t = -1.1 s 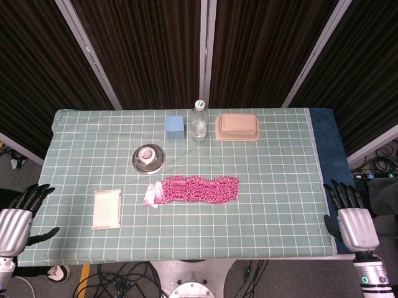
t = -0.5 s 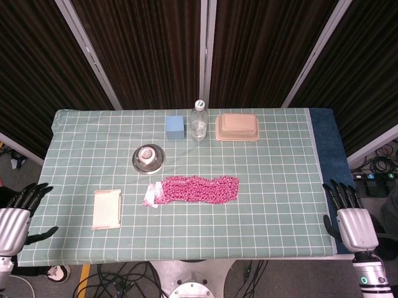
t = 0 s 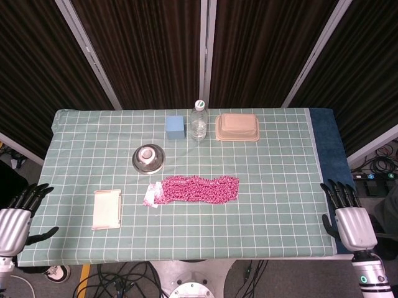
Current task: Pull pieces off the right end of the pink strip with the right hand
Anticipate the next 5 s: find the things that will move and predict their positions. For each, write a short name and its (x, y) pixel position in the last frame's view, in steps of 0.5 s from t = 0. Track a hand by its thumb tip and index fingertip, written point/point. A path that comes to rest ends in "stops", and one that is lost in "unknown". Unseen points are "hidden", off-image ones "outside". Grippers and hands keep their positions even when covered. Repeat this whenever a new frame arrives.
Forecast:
pink patterned playing card: (231, 188) (231, 188) (231, 188) (231, 188) (231, 188) (236, 188) (252, 188) (271, 191) stops
pink patterned playing card: (228, 188) (228, 188) (228, 188) (228, 188) (228, 188) (230, 188) (234, 188) (234, 188) (234, 188) (235, 188) (238, 192)
left robot hand: (58, 228)/(53, 188) (58, 228)/(53, 188) (56, 228)/(51, 188) (54, 227)/(47, 187) (53, 223)/(45, 184) (50, 225)/(42, 185) (51, 226)/(44, 186) (54, 225)/(47, 185) (54, 224)/(46, 184) (49, 225)/(41, 186) (48, 225)/(40, 186)
right robot hand: (324, 215)/(321, 184) (311, 207)/(306, 176) (284, 199)/(271, 177) (260, 204)/(248, 185) (245, 206)/(235, 188) (244, 205)/(234, 188) (259, 207)/(250, 188) (274, 208)/(266, 189) (259, 203)/(249, 183) (248, 203)/(238, 185) (253, 211)/(243, 194)

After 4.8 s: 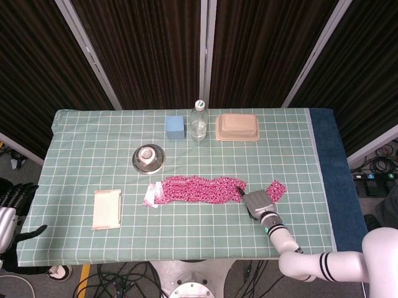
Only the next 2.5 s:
pink patterned playing card: (236, 190) (239, 196) (240, 197) (239, 198) (247, 209) (259, 221)
right robot hand: (247, 206)/(238, 188) (262, 220)/(251, 202) (260, 216)/(248, 198) (254, 214)/(243, 195) (261, 224)/(250, 206) (274, 235)/(262, 218)

